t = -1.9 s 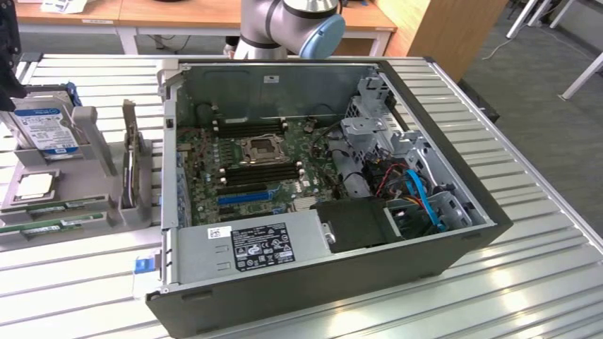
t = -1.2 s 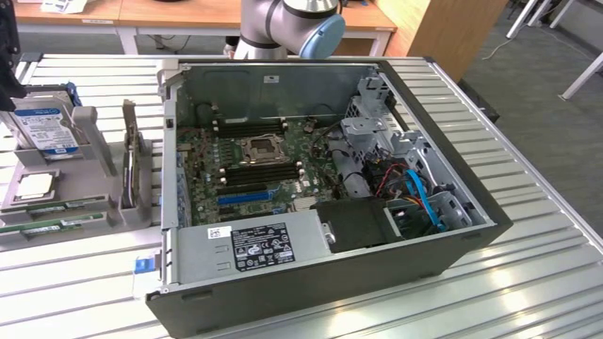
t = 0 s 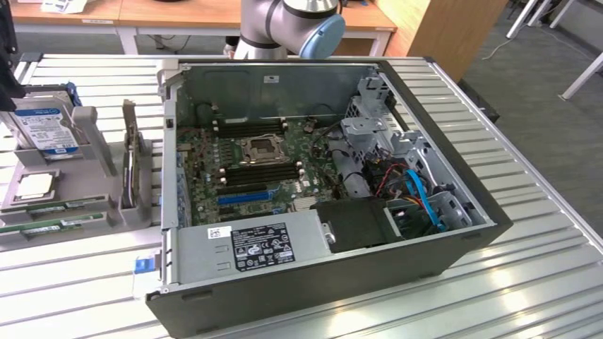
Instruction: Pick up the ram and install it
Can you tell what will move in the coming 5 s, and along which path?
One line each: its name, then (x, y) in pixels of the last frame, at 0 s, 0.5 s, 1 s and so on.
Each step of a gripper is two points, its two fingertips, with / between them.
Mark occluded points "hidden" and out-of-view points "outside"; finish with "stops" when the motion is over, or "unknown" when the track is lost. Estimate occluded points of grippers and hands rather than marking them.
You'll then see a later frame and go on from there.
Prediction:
black robot gripper: (23, 96)/(9, 111) (23, 97)/(10, 112) (24, 97)/(11, 113) (24, 99)/(12, 114) (25, 100)/(13, 115) (26, 101)/(13, 116) (26, 102)/(14, 117) (27, 105)/(15, 119) (29, 106)/(16, 121) (30, 108)/(18, 123) (31, 110)/(20, 124)

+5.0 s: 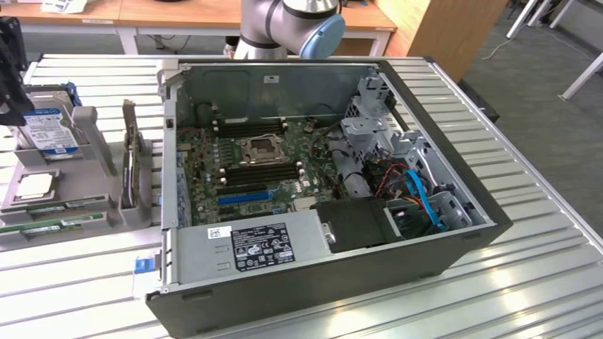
black robot gripper: (31, 110)/(20, 124) (32, 113)/(21, 127) (33, 115)/(23, 129) (35, 117)/(24, 131) (36, 119)/(25, 133) (37, 120)/(26, 134) (38, 122)/(28, 136) (39, 124)/(29, 138) (41, 126)/(30, 140) stops

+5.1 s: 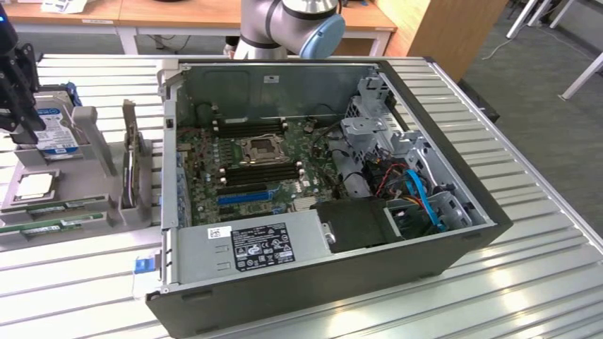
black robot gripper: (42, 129)/(32, 143) (43, 130)/(33, 144) (44, 132)/(34, 147) (45, 134)/(36, 148) (47, 135)/(36, 150) (47, 137)/(38, 152) (48, 138)/(39, 153) (49, 140)/(40, 155) (50, 142)/(41, 156) stops

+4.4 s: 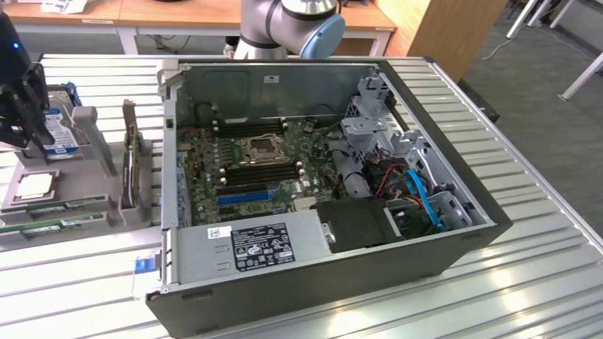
black robot gripper: (51, 143)/(41, 157) (52, 145)/(42, 159) (53, 146)/(43, 161) (54, 147)/(44, 162) (55, 149)/(45, 164) (56, 150)/(46, 165) (57, 152)/(47, 167) (57, 153)/(48, 168) stops

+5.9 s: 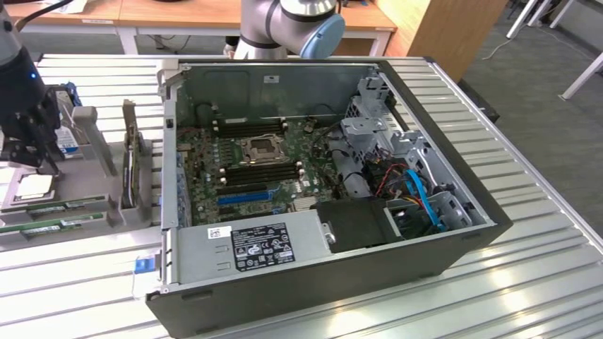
black robot gripper: (61, 160)/(53, 174) (62, 161)/(53, 176) (63, 163)/(54, 177) (64, 164)/(55, 179) (65, 165)/(56, 179) (65, 166)/(57, 180) (66, 167)/(57, 182) stops

